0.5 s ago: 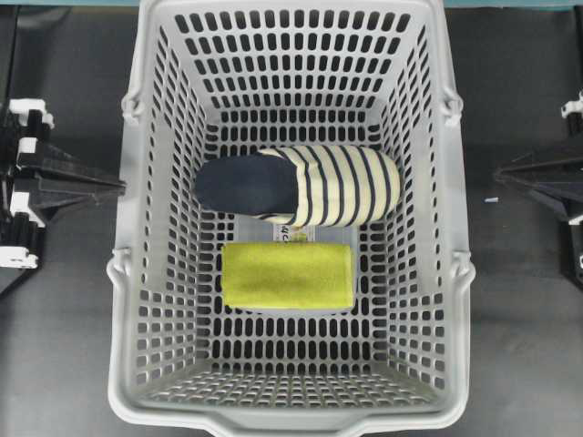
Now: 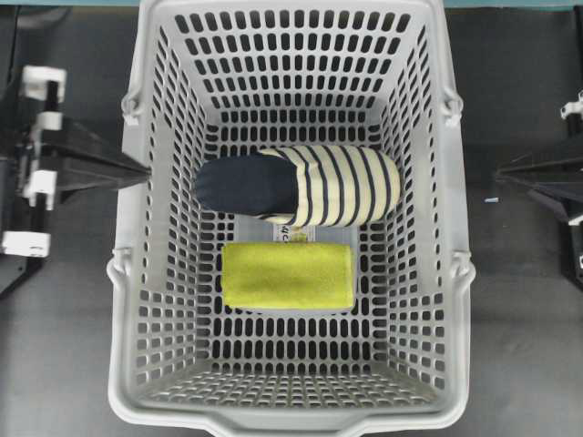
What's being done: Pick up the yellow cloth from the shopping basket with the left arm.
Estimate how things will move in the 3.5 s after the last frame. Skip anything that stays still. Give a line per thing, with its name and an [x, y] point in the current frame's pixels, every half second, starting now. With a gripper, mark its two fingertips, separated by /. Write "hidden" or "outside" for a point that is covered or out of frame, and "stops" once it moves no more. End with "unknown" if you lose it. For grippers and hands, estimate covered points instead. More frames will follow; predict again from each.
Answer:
yellow cloth: [287, 275] [287, 275] [287, 275] [287, 275] [287, 275] [288, 277] [284, 265] [291, 244]
left gripper: [150, 169]/[150, 177] [193, 168]/[189, 209] [236, 167]/[228, 242] [269, 197]/[258, 289] [274, 233]/[267, 307] [270, 264]/[268, 278] [265, 252]/[263, 266] [264, 224]/[262, 239]
right gripper: [496, 170]/[496, 177] [496, 159]/[498, 185] [496, 147]/[499, 194] [496, 140]/[500, 198] stops

